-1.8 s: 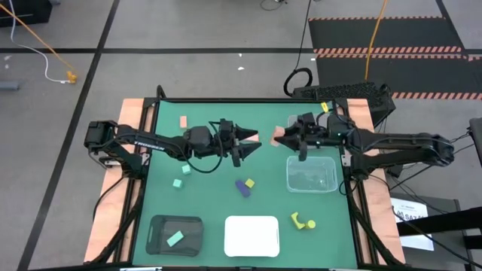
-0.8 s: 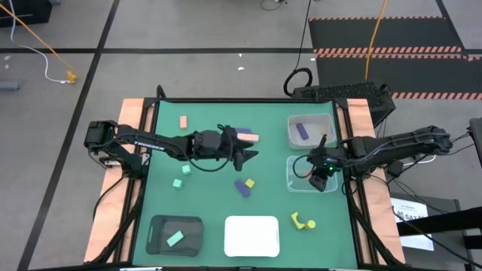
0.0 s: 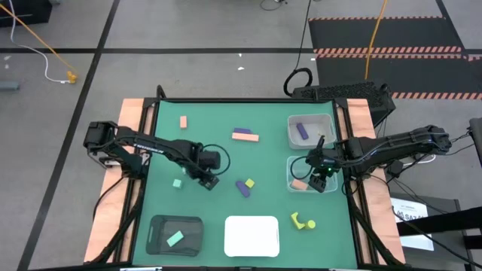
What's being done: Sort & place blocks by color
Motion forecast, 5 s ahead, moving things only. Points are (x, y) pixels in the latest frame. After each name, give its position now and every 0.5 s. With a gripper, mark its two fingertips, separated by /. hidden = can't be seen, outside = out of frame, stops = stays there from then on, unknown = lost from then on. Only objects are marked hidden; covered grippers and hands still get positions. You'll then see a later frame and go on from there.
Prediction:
mint cube: (178, 183) (178, 183) hidden hidden hidden (221, 162) (228, 155) (225, 174) (212, 213) hidden hidden
robot's left gripper: (200, 178)/(206, 182) (174, 181)/(180, 186) (175, 182)/(182, 186) (172, 185)/(179, 188) (176, 185)/(181, 188) (211, 172)/(215, 175) (234, 152)/(236, 157) (238, 154)/(238, 160) (220, 213)/(219, 216) (174, 230)/(178, 234) (171, 223)/(175, 227)
robot's right gripper: (308, 184)/(313, 174) (307, 182)/(312, 172) (307, 182)/(312, 172) (307, 182)/(312, 172) (301, 181)/(306, 171) (299, 176)/(304, 166) (291, 170)/(296, 161) stops

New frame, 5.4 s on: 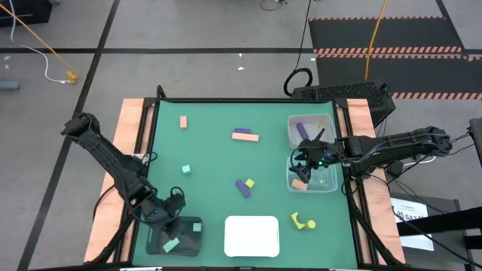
mint cube: (186, 169) (186, 169) hidden (186, 169) hidden hidden hidden hidden (232, 145) (231, 149) (228, 166)
robot's left gripper: (182, 230)/(184, 233) (212, 206)/(213, 210) (210, 163)/(213, 167) (194, 156)/(196, 160) (180, 159)/(187, 166) (182, 163)/(188, 173) (187, 166)/(190, 170) (214, 159)/(217, 164) (235, 141)/(236, 148) (235, 146)/(235, 153) (235, 161)/(235, 165)

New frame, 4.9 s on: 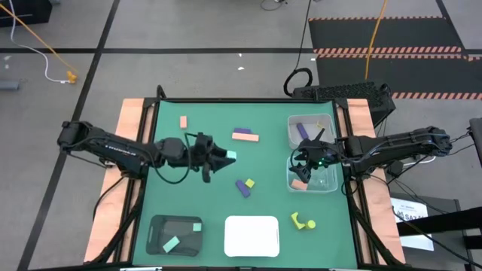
mint cube: (231, 156) (216, 206) (187, 232) (178, 228) (185, 232) stops
robot's left gripper: (235, 155)/(235, 160) (220, 205)/(222, 206) (189, 232)/(194, 232) (178, 228)/(186, 228) (186, 233)/(197, 229) (200, 186)/(208, 185) (194, 132)/(205, 133) (183, 115)/(195, 116) (182, 119)/(194, 119) (180, 127)/(192, 126) (184, 126)/(189, 125)

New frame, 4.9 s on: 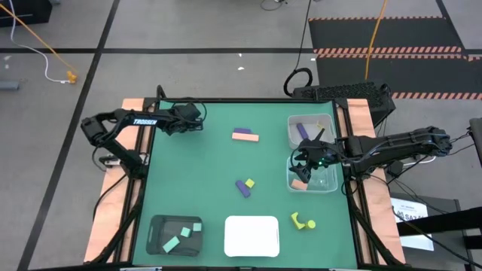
short pink block: hidden hidden (205, 122) (219, 131) (232, 140) (243, 145) (244, 131) (244, 131) (243, 132) (244, 131) (276, 145)
robot's left gripper: (183, 126)/(190, 125) (187, 126)/(192, 126) (202, 126)/(207, 127) (221, 129)/(223, 131) (232, 150)/(234, 154) (243, 146)/(246, 151) (241, 133)/(245, 138) (241, 133)/(245, 138) (240, 134)/(244, 138) (241, 134)/(245, 140) (240, 138)/(246, 144)
robot's right gripper: (289, 169)/(294, 160) (289, 169)/(294, 160) (289, 169)/(294, 160) (277, 161)/(281, 151) (274, 136)/(274, 129) (266, 133)/(266, 131) (256, 134)/(257, 131) (242, 130)/(244, 127) (241, 129)/(241, 129) (242, 128)/(243, 128) (272, 145)/(273, 144)

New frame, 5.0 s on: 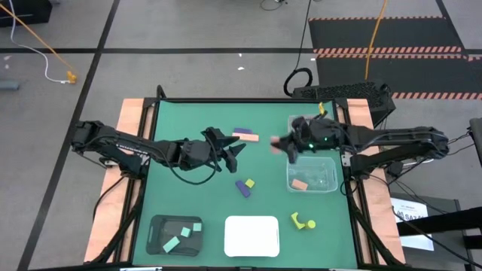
short pink block: (276, 145) (299, 178) (300, 182) stops
long pink block: (246, 137) (246, 137) (246, 137) (246, 137) (246, 137) (246, 137) (246, 137) (246, 137) (246, 137) (246, 134) (252, 121)
robot's left gripper: (240, 138)/(246, 144) (238, 140)/(243, 145) (237, 146)/(241, 150) (236, 146)/(240, 151) (237, 148)/(241, 152) (238, 152)/(241, 156) (236, 154)/(240, 159) (235, 153)/(239, 158) stops
robot's right gripper: (272, 145)/(273, 144) (302, 180)/(302, 179) (304, 178)/(307, 175) (297, 180)/(303, 173) (268, 153)/(273, 146) (253, 143)/(258, 132) (251, 140)/(256, 130) (249, 142)/(253, 131) (250, 146)/(253, 138) (250, 143)/(252, 138) (258, 127)/(260, 122)

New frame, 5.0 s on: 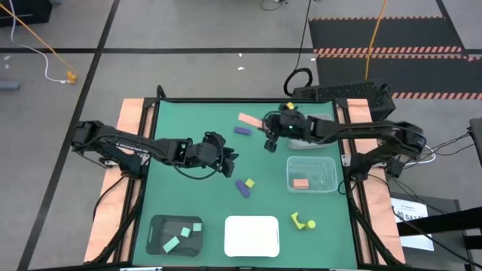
long pink block: (252, 121) (248, 126) (249, 133) (277, 148) (305, 165) (313, 172) stops
robot's left gripper: (235, 150)/(238, 154) (234, 143)/(238, 147) (233, 138)/(238, 141) (233, 138)/(238, 141) (233, 138)/(238, 141) (235, 140)/(239, 144) (236, 140)/(239, 145) (235, 134)/(237, 139) (241, 133)/(241, 139) (239, 128)/(241, 134) (237, 124)/(238, 130)
robot's right gripper: (258, 127)/(260, 122) (253, 133)/(256, 127) (255, 140)/(257, 134) (288, 161)/(291, 157) (316, 174)/(320, 170) (314, 177)/(323, 167) (314, 178)/(321, 165) (306, 169)/(314, 156) (303, 161)/(313, 150) (303, 153)/(314, 143) (302, 153)/(313, 143)

